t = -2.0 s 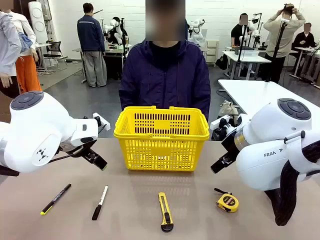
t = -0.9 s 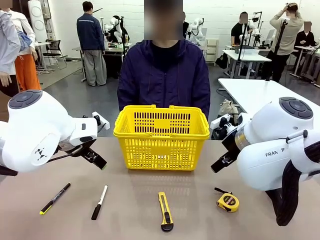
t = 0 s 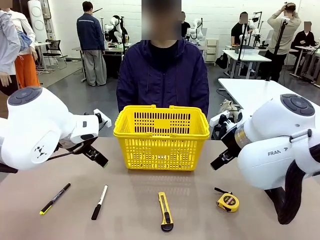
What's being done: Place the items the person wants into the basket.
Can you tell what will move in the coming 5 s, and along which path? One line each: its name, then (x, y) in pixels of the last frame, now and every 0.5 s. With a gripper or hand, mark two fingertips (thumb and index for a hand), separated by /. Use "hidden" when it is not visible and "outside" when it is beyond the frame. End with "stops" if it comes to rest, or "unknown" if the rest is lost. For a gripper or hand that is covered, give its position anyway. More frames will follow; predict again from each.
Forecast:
hand on the right: outside outside outside outside outside outside outside outside outside (219, 104)/(225, 101) (218, 120)/(225, 123)
robot's left gripper: (103, 165)/(87, 154) (93, 130)/(75, 116) (87, 111)/(69, 96) (87, 111)/(69, 96) (72, 109)/(64, 102) (12, 96)/(8, 93) outside outside stops
robot's right gripper: (228, 156)/(211, 167) (244, 127)/(225, 144) (257, 93)/(236, 112) (257, 96)/(236, 115) (266, 95)/(255, 102) (312, 105)/(313, 108) outside outside stops

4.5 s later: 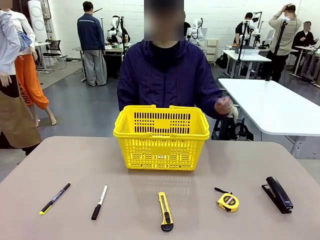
hand on the right: (219, 104)/(225, 101) (218, 120)/(225, 123) (218, 136)/(225, 144) (217, 149)/(225, 161) (217, 149)/(224, 161) (216, 147)/(224, 159) stops
robot's right gripper: outside outside outside (318, 138)/(309, 146) (268, 154)/(255, 166) (249, 155)/(236, 167) (248, 154)/(236, 165) (246, 168)/(235, 182) (234, 182)/(225, 198) (229, 186)/(222, 205) (230, 191)/(223, 210)

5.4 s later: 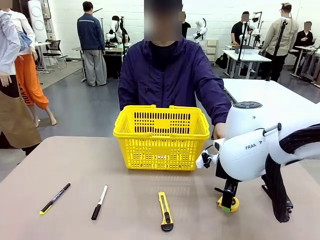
yellow tape measure: (228, 203) (228, 203) (228, 202) (229, 199) (233, 188) (237, 165) (233, 134) (205, 119) (187, 108) (182, 108) (179, 108)
hand on the right: (216, 143)/(223, 156) (214, 131)/(218, 134) outside outside outside outside outside outside outside outside outside
robot's right gripper: (231, 193)/(224, 211) (230, 192)/(223, 210) (230, 195)/(224, 212) (227, 202)/(225, 206) (229, 194)/(224, 207) (242, 158)/(233, 169) (235, 129)/(223, 138) (208, 116)/(196, 123) (190, 106)/(178, 112) (184, 107)/(173, 111) (183, 107)/(172, 111)

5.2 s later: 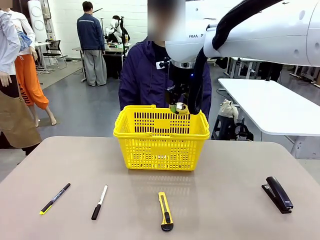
yellow tape measure: (179, 109) (182, 122) (177, 131) (175, 135) (176, 145) (177, 155) stops
robot's right gripper: (184, 108)/(172, 112) (185, 122)/(175, 126) (181, 132)/(170, 136) (180, 136)/(170, 139) (182, 133)/(169, 138) (183, 132)/(168, 138) (184, 115)/(170, 121) (220, 105)/(202, 112) (232, 132)/(214, 139) stops

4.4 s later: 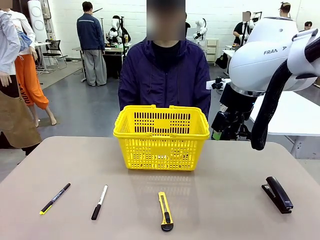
hand on the right: outside outside outside outside outside outside outside (209, 104)/(212, 105) (195, 88)/(194, 87) (177, 119)/(172, 126) (170, 131)/(165, 144)
robot's right gripper: (232, 132)/(214, 139) (231, 132)/(214, 139) (253, 111)/(243, 118) outside outside outside stops

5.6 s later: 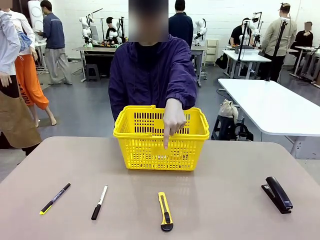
hand on the right: (170, 134)/(166, 148) (170, 133)/(166, 148) (172, 134)/(167, 148) (173, 134)/(169, 149) (173, 134)/(169, 149) (173, 134)/(169, 149) (173, 133)/(169, 147) (176, 125)/(173, 137) (178, 116)/(176, 127) outside outside
robot's left gripper: outside outside (97, 144)/(78, 134) (111, 162)/(85, 155) (112, 162)/(85, 156) (112, 162)/(85, 156) (155, 176)/(130, 168) (177, 200)/(150, 198) (178, 205)/(151, 202) (177, 208)/(150, 205) (177, 209)/(150, 206)

